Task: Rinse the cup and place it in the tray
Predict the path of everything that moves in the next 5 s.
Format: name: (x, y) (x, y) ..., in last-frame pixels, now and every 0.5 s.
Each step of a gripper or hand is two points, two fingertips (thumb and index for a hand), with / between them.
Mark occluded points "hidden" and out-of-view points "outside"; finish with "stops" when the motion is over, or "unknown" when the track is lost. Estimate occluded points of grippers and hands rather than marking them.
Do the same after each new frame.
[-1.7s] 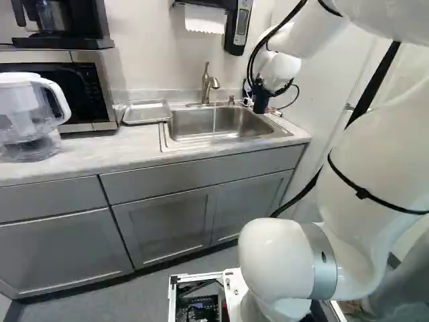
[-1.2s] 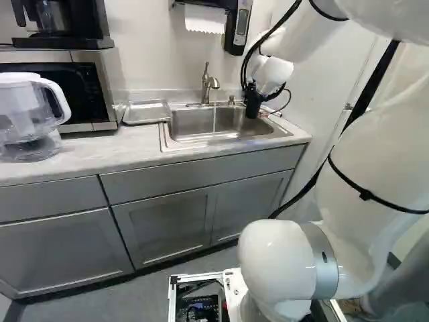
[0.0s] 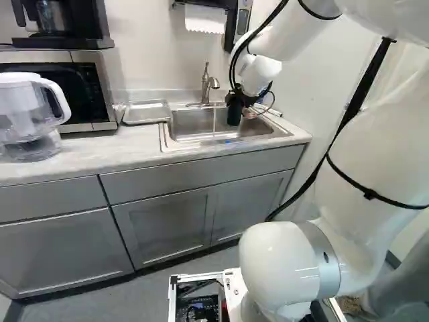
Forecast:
dark blue cup: (235, 110) (228, 111) (223, 112) (220, 114) (218, 115) stops
gripper: (227, 103)/(243, 104) (219, 103)/(236, 103) (214, 105)/(231, 105) (212, 107)/(228, 107) (209, 109)/(226, 109) stops

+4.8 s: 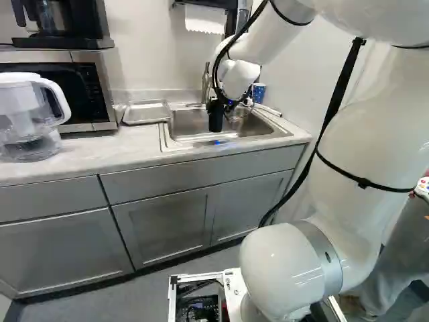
dark blue cup: (216, 116) (216, 116) (216, 116) (216, 116) (216, 116) (214, 116) (212, 116) (206, 115) (197, 111) (192, 105) (191, 97)
gripper: (207, 109)/(224, 109) (207, 109)/(224, 109) (207, 109)/(224, 109) (207, 109)/(224, 109) (207, 109)/(224, 109) (205, 109)/(222, 109) (203, 109)/(220, 109) (197, 108)/(213, 107) (188, 104)/(205, 102) (182, 97)/(200, 95) (182, 88)/(199, 89)
human hand: (428, 174)/(413, 196) outside outside outside outside outside outside outside (427, 166)/(414, 184) outside outside

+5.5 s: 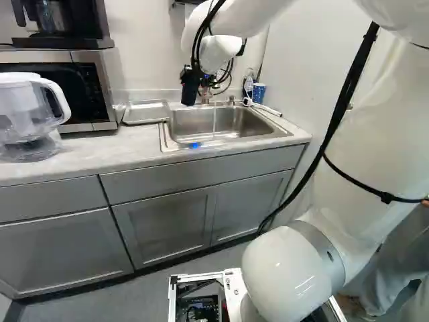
dark blue cup: (190, 89) (190, 81) (190, 74) (189, 74) (188, 74) (186, 74) (185, 72) (184, 70) (183, 69) stops
gripper: (182, 79)/(199, 81) (181, 69)/(199, 72) (180, 63)/(199, 65) (180, 62)/(199, 65) (181, 60)/(199, 67) (181, 59)/(198, 70) (184, 58)/(197, 72) (186, 57)/(195, 73) (189, 57)/(194, 75) (193, 58)/(192, 76) (195, 58)/(191, 76)

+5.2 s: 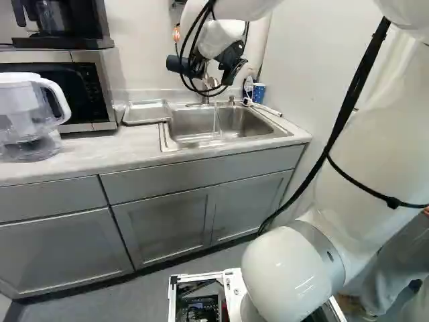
dark blue cup: (183, 66) (183, 66) (183, 66) (183, 68) (183, 69) (184, 71) (185, 73) (187, 73) (188, 74) (186, 73) (180, 73)
gripper: (195, 58)/(190, 76) (195, 58)/(190, 76) (194, 58)/(192, 76) (190, 57)/(193, 75) (187, 57)/(194, 74) (184, 57)/(197, 72) (182, 58)/(198, 70) (180, 59)/(198, 68) (180, 62)/(198, 66) (176, 62)/(195, 64) (170, 62)/(189, 63)

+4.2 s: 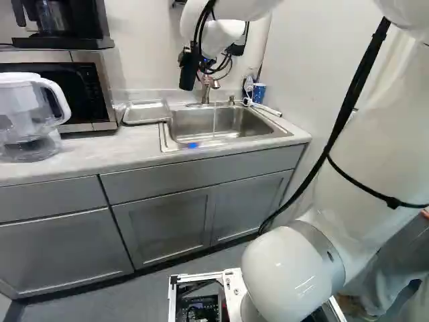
dark blue cup: (189, 74) (183, 73) (178, 73) (171, 74) (163, 78) (158, 82) (157, 86) (157, 92) (158, 96) (157, 99) (156, 101)
gripper: (180, 62)/(198, 65) (174, 62)/(193, 64) (168, 62)/(187, 63) (161, 65)/(180, 65) (153, 69)/(172, 68) (147, 74)/(166, 73) (147, 80)/(166, 78) (147, 86)/(166, 85) (148, 91)/(167, 90) (145, 92)/(171, 91) (140, 90)/(176, 88)
human hand: outside outside outside outside outside (406, 177)/(410, 194) (407, 179)/(412, 196) (415, 182)/(413, 198) (421, 183)/(413, 197) (416, 180)/(413, 195) (411, 172)/(414, 185)

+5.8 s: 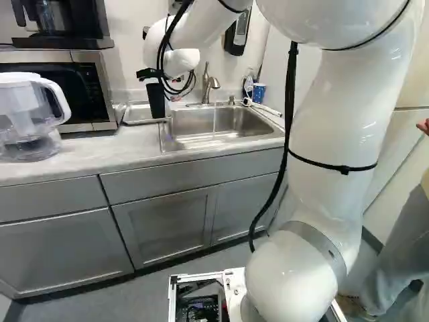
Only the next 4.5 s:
gripper: (138, 77)/(176, 76) (143, 68)/(180, 67) (153, 65)/(190, 63) (165, 62)/(201, 60) (175, 55)/(211, 53) (180, 53)/(215, 52) (181, 53)/(216, 52) (182, 55)/(216, 54) stops

